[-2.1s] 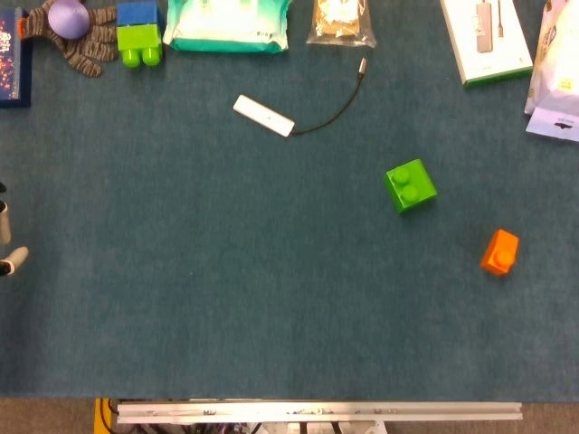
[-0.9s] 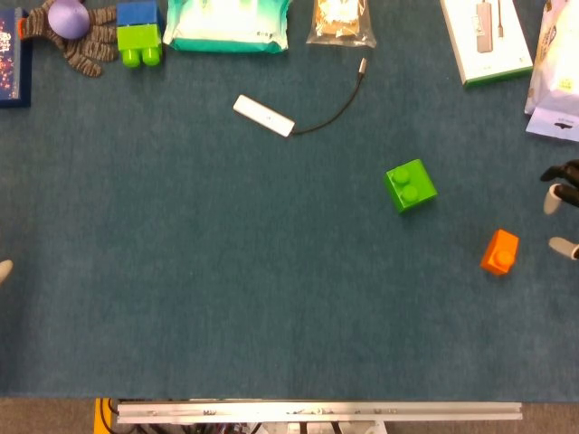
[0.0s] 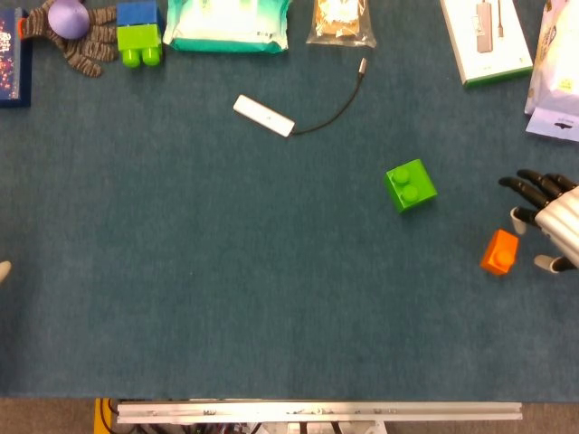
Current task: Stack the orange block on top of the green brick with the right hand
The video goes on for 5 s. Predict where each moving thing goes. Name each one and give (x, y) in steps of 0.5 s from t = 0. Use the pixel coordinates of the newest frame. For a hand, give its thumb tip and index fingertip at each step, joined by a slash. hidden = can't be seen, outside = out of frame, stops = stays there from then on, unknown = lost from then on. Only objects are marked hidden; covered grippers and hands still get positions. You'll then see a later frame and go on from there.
orange block: (499, 252) (499, 252) (499, 252) (499, 252) (500, 253) (500, 253) (501, 251) (491, 214) (467, 164) (443, 143) (423, 133)
right robot hand: (537, 259)/(521, 232) (527, 259)/(508, 230) (520, 261)/(499, 233) (515, 263)/(494, 236) (511, 264)/(491, 239) (510, 266)/(492, 244) (509, 265)/(493, 242) (499, 231)/(484, 204) (476, 182)/(463, 152) (449, 159)/(438, 131) (428, 146)/(418, 121)

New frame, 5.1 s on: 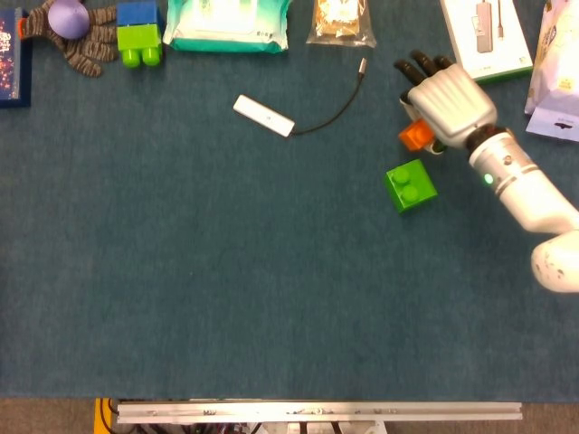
orange block: (421, 131) (417, 143) (422, 158) (442, 183) (448, 211) (445, 219) (413, 222) (407, 230) (408, 234) stops
green brick: (410, 186) (413, 190) (417, 198) (424, 219) (417, 237) stops
right robot hand: (425, 145)/(415, 119) (424, 156)/(412, 132) (430, 171)/(415, 148) (449, 196)/(435, 172) (455, 224)/(438, 199) (454, 232)/(435, 207) (424, 233)/(401, 211) (419, 240)/(396, 219) (419, 245)/(398, 224) stops

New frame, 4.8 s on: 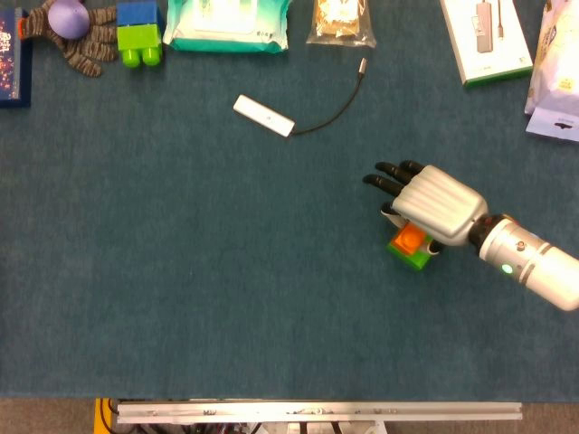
right robot hand: (422, 247)/(401, 226) (424, 244)/(405, 224) (425, 242)/(401, 218) (426, 239)/(381, 202) (418, 240)/(371, 201) (415, 241)/(367, 203) (410, 244)/(361, 204) (407, 250)/(359, 212) (409, 245)/(361, 205) (458, 214)/(417, 163) (508, 195)/(478, 134)

